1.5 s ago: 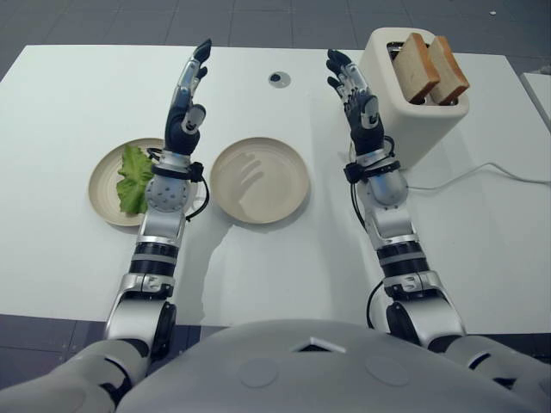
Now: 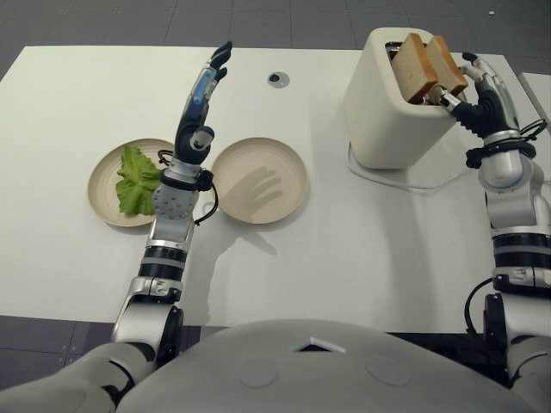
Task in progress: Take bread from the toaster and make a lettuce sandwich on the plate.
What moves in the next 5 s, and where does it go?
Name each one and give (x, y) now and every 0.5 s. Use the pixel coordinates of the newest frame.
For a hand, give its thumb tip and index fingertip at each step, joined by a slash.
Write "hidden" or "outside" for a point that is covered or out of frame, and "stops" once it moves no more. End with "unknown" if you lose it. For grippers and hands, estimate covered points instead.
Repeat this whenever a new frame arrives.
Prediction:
bread slice: (443, 77) (460, 54) (461, 34) (304, 124) (282, 151) (259, 178) (255, 183) stops
bread slice: (414, 72) (414, 72) (414, 72) (414, 72) (414, 72) (414, 72) (414, 72) (414, 72) (414, 72) (415, 71) (432, 43)
green lettuce leaf: (142, 181) (142, 181) (142, 181) (145, 180) (160, 174) (175, 169) (201, 170) (230, 173) (253, 176) stops
left robot hand: (207, 133)/(230, 43) (202, 131)/(219, 45) (178, 133)/(168, 64) (155, 180)/(144, 140) (166, 174)/(162, 142) (176, 168)/(180, 144) (199, 167)/(207, 134) (225, 168)/(238, 121) (246, 168)/(261, 110) stops
right robot hand: (436, 91)/(461, 68) (455, 78)/(475, 59) outside (335, 109)/(337, 88) (329, 119)/(319, 90) (323, 130)/(300, 92) (347, 118)/(344, 64) (379, 102)/(405, 29) (406, 87)/(451, 10) (411, 82)/(441, 46) (443, 52)/(458, 34)

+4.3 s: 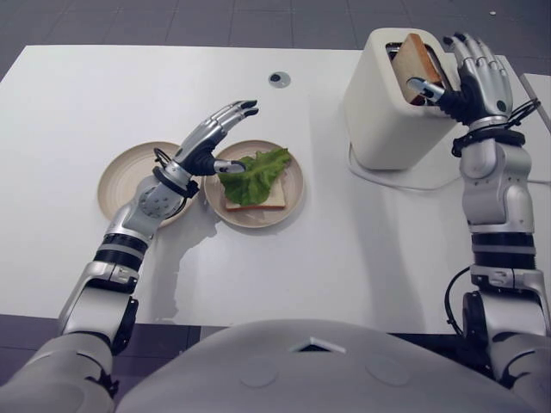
bread slice: (255, 183) (255, 183) (255, 183) (255, 183) (255, 183) (251, 176) (253, 172) (254, 168) (253, 164) (257, 130) (258, 122)
bread slice: (414, 72) (416, 68) (456, 4) (311, 94) (262, 177) (252, 165) (255, 162) (257, 158) (256, 155) (260, 122) (261, 114)
green lettuce leaf: (253, 176) (253, 176) (253, 176) (253, 176) (253, 176) (248, 161) (251, 154) (255, 148) (256, 143) (261, 112) (262, 105)
beige plate: (255, 183) (255, 183) (255, 183) (255, 183) (255, 183) (252, 176) (254, 172) (256, 168) (257, 161) (259, 129) (259, 121)
left robot hand: (244, 166)/(257, 110) (244, 168)/(257, 112) (241, 163)/(255, 108) (98, 127)/(181, 29) (207, 216)/(278, 153) (242, 227)/(279, 182) (238, 217)/(278, 166) (234, 207)/(277, 150) (245, 233)/(264, 208) (270, 182)/(269, 155) (223, 149)/(240, 84)
right robot hand: (409, 82)/(446, 39) (415, 83)/(434, 56) (485, 4)/(493, 0) (341, 85)/(351, 60) (277, 160)/(279, 145) (269, 154)/(273, 137) (274, 140)/(271, 128) (279, 125)/(269, 120) (292, 232)/(278, 229) (288, 177)/(283, 163) (338, 140)/(315, 90)

